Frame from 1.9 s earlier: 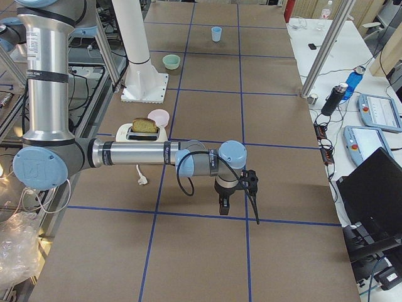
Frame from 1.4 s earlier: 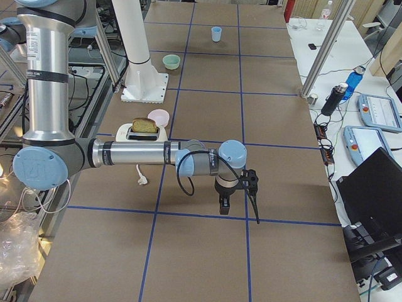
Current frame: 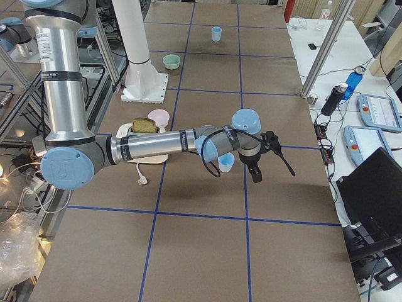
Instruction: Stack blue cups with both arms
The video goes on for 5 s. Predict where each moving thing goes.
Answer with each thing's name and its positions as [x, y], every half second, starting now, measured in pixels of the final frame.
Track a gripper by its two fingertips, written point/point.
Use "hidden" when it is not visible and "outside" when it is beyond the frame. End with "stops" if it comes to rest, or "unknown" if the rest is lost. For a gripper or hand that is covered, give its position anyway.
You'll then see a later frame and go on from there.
light blue cup: [216, 34] [216, 34] [216, 34] [216, 34] [216, 34] [217, 36] [222, 43] [226, 51] [218, 72] [216, 80] [215, 83]
robot's left gripper: outside outside/[231, 3] [225, 15]/[223, 20] [220, 21]/[217, 26] [218, 26]/[217, 28] [218, 27]/[218, 27] [225, 29]/[225, 29] [229, 41]/[229, 41] [218, 65]/[218, 65] [215, 79]/[215, 79] [215, 80]/[215, 80]

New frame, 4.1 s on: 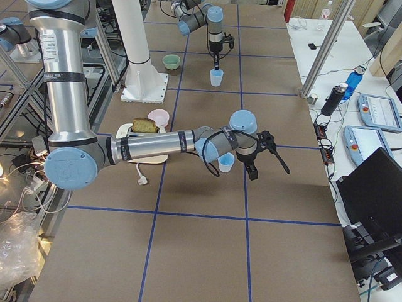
light blue cup: [216, 77] [216, 81] [215, 84] stops
robot's left gripper: [217, 70]/[217, 70] [215, 79]/[215, 79] [215, 80]/[215, 80] [215, 79]/[215, 79] [215, 78]/[215, 78] [215, 78]/[215, 78] [218, 67]/[217, 73] [230, 34]/[227, 42] [241, 0]/[237, 7] outside outside
robot's right gripper: [244, 160]/[252, 177] [244, 160]/[252, 178] [244, 160]/[252, 178] [244, 160]/[252, 178] [244, 160]/[252, 178] [244, 160]/[252, 177] [244, 160]/[252, 178] [243, 160]/[251, 177] [237, 160]/[245, 178] [232, 155]/[239, 172] [226, 154]/[233, 170]

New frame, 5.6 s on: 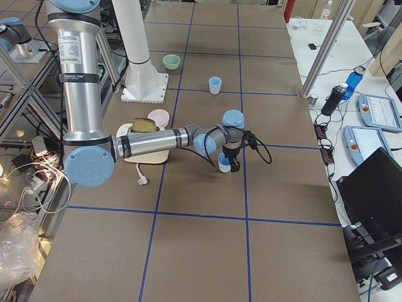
light blue cup: [225, 162] [225, 162] [233, 143] [237, 121] [229, 95] [222, 70] [218, 74] [215, 77] [215, 80] [215, 83] [215, 84]
robot's right gripper: [227, 158]/[233, 171] [229, 166]/[229, 167] [232, 152]/[233, 153] [243, 121]/[243, 121] [236, 85]/[236, 86] [221, 72]/[221, 72] [216, 74]/[216, 75] [214, 79]/[214, 79] [215, 81]/[214, 83] [223, 75]/[221, 83] [247, 77]/[248, 87]

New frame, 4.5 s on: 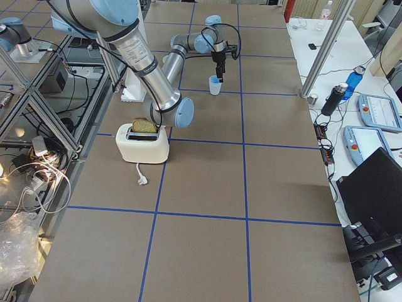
robot's right gripper: [224, 74]/[222, 83] [249, 78]/[250, 88] [268, 119]/[275, 134] [251, 172]/[258, 192] [226, 202]/[229, 225] [222, 206]/[225, 229] [222, 205]/[225, 228] [223, 204]/[226, 227] [222, 206]/[225, 229] [219, 208]/[221, 231] [211, 212]/[213, 235]

